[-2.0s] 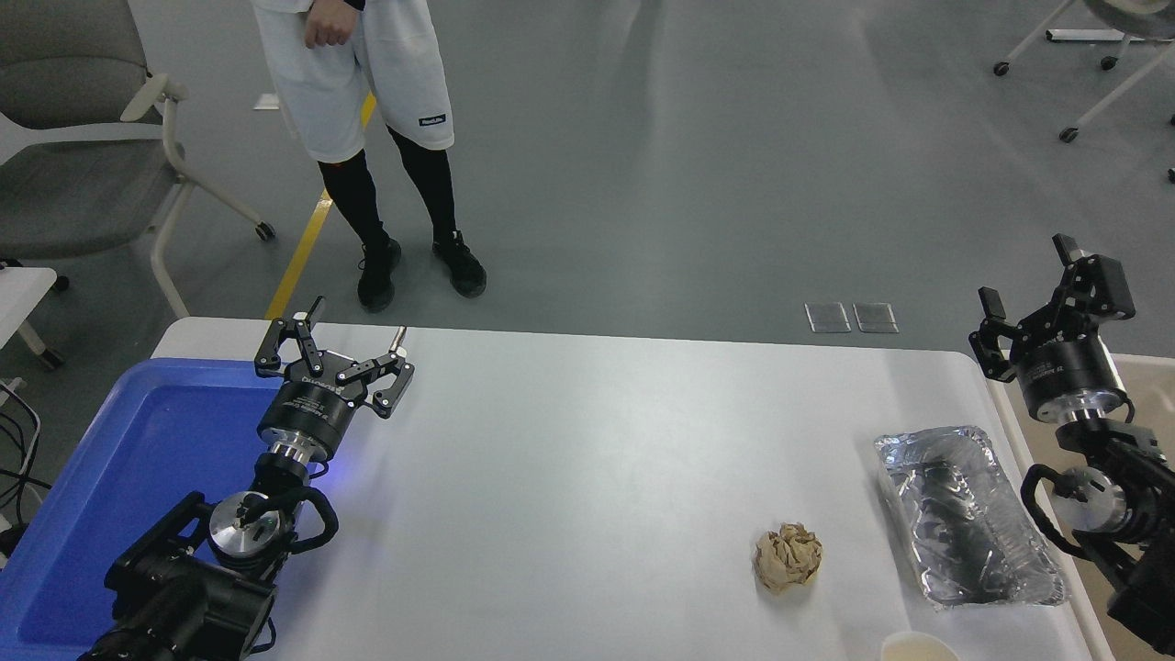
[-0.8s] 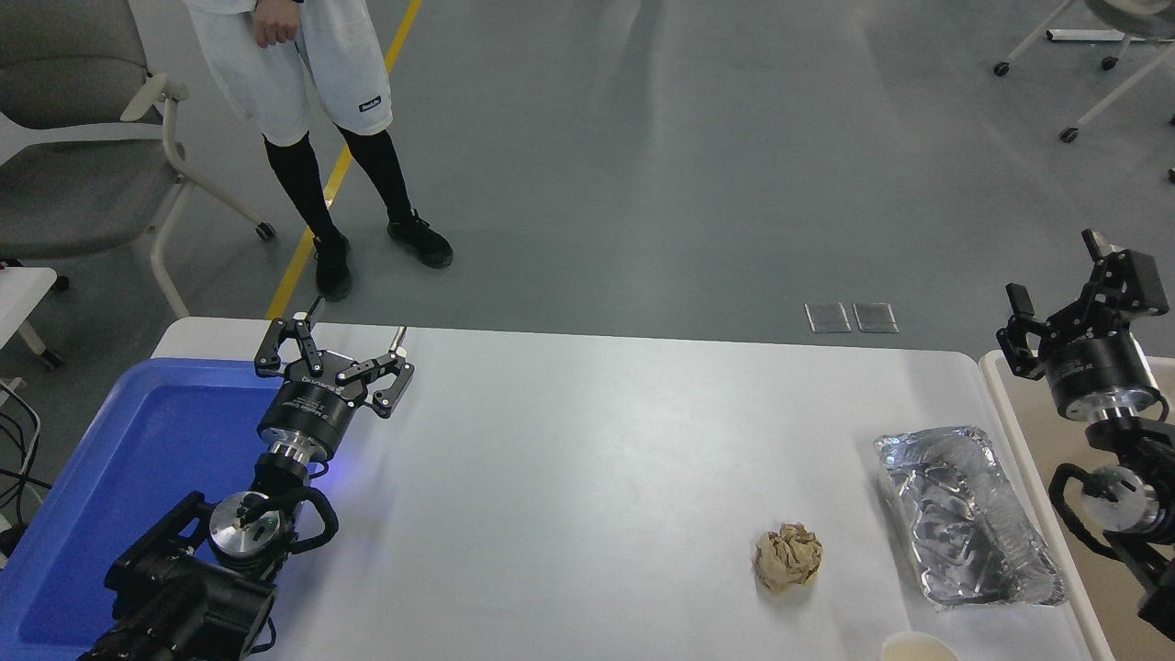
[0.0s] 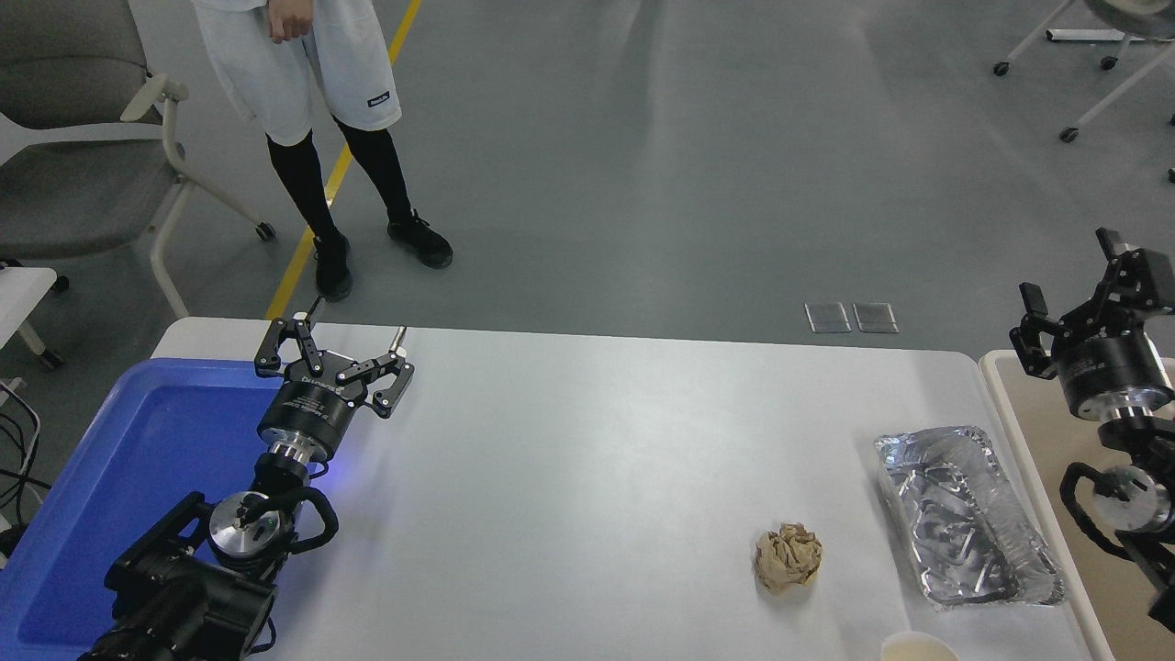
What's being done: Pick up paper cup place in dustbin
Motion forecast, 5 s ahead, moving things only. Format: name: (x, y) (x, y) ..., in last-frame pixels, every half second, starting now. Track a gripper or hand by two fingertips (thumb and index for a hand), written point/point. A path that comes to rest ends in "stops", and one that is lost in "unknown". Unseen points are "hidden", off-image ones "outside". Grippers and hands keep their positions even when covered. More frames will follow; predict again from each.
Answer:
robot's right gripper: (1100, 234)/(1028, 284) (1154, 215)/(1083, 272) (1131, 164)/(1105, 234) (1030, 210)/(1073, 256) (995, 263)/(1067, 291) (949, 322)/(1035, 331) (929, 378)/(1023, 377) (981, 402)/(1085, 412) (1015, 508)/(1113, 514) (1021, 638)/(1109, 643) outside

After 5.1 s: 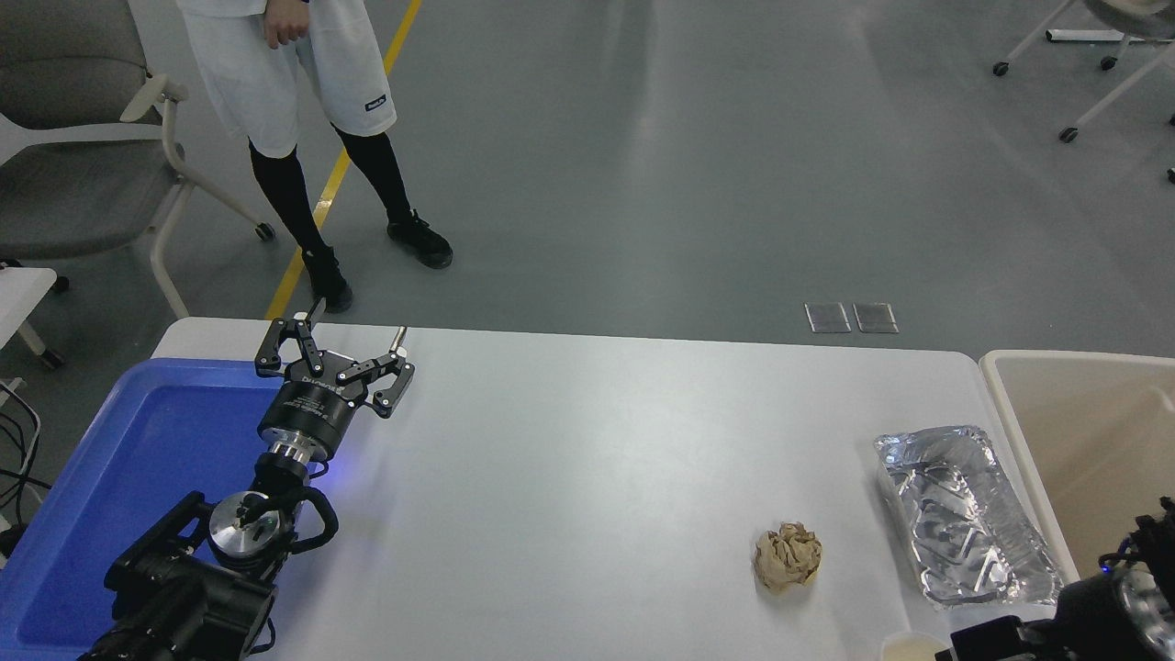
white paper cup: (918, 654) (918, 654) (919, 655) (936, 652) (952, 607) (981, 527) (1020, 424) (1044, 341) (1060, 312) (1112, 307) (1133, 316)
human hand: (266, 40)/(275, 48) (265, 42)/(274, 49) (264, 42)/(274, 50) (267, 42)/(276, 50) (280, 39)/(290, 47) (302, 33)/(311, 41) (312, 26)/(321, 34) (282, 23)/(291, 31) (261, 26)/(270, 33) (243, 21)/(252, 29) (236, 28)/(246, 35)
robot's right gripper: outside outside outside outside (961, 638)/(961, 638) (997, 522)/(997, 522) (1043, 438)/(1043, 438) (1058, 354)/(1058, 354) (1076, 322)/(1076, 322) (1147, 323)/(1147, 323) outside

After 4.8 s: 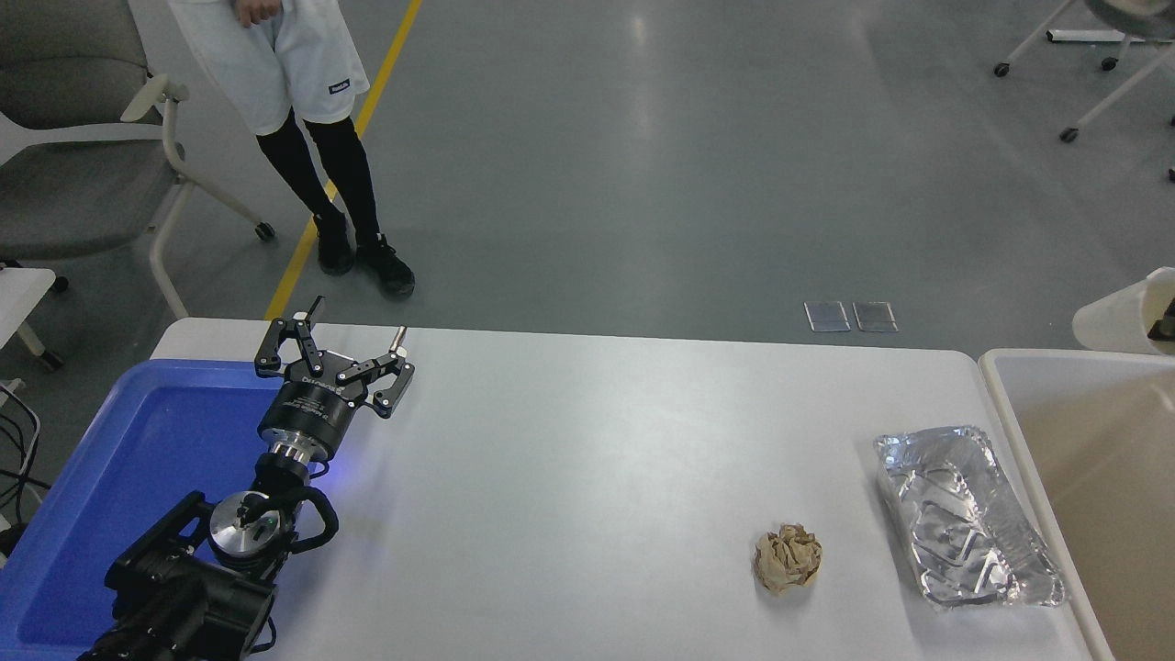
white paper cup: (1133, 316) hidden hidden (1149, 487) hidden hidden hidden hidden hidden hidden hidden
human hand: (239, 20)/(248, 28) (233, 39)/(243, 46) (238, 54)/(248, 62) (244, 66)/(254, 75) (218, 76)/(229, 86) (223, 71)/(237, 84) (247, 68)/(258, 78) (257, 55)/(268, 68) outside outside outside
robot's right gripper: (1160, 337)/(1160, 337) outside outside (1167, 503)/outside (1132, 487)/outside outside outside (1088, 164)/(1161, 209) (946, 228)/(1032, 250) (955, 337)/(1053, 349) (978, 408)/(1085, 422)

